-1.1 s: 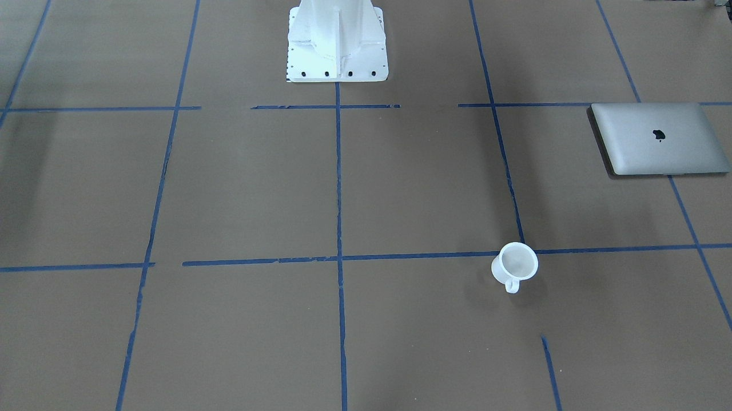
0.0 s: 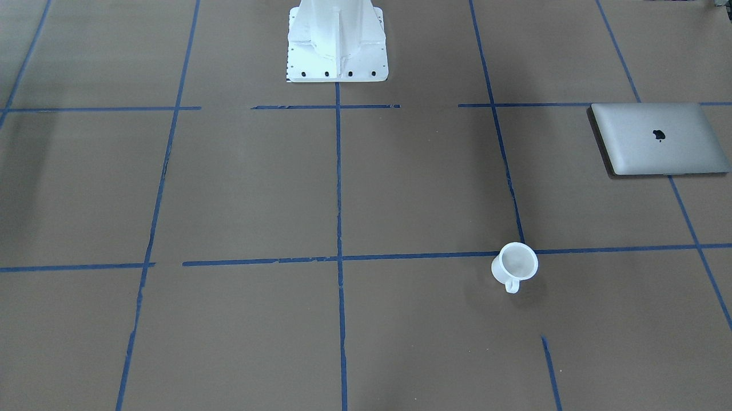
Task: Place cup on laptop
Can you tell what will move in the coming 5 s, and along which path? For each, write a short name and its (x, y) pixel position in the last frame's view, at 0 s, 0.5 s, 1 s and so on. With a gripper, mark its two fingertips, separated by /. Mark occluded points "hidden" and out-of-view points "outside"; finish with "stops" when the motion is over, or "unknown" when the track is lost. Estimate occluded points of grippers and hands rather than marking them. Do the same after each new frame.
white cup: (515, 266) (515, 266) (515, 266) (515, 266) (515, 266) (515, 265) (516, 264) (557, 248) (615, 225) (642, 190) (669, 155)
robot's left gripper: outside outside/(690, 168) (658, 221)/(608, 217) (588, 280)/(542, 280) (551, 304)/(507, 302) (535, 297)/(494, 294) (519, 293)/(511, 292) (531, 291)/(524, 291) (622, 260)/(613, 260) (698, 204)/(690, 203) (701, 158)/(694, 158)

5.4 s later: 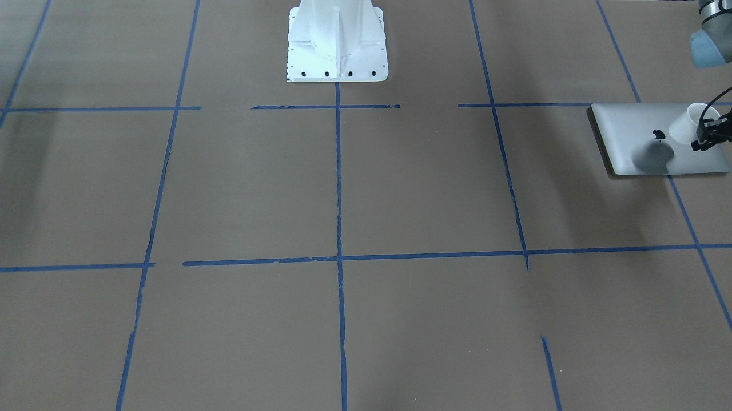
white cup: (692, 124) (684, 126) (677, 127) stops
robot's left gripper: (699, 149)/(693, 149) (693, 149)/(687, 149) (683, 150)/(678, 150) (679, 149)/(668, 150) (696, 148)/(662, 146) outside/(717, 126) outside stops

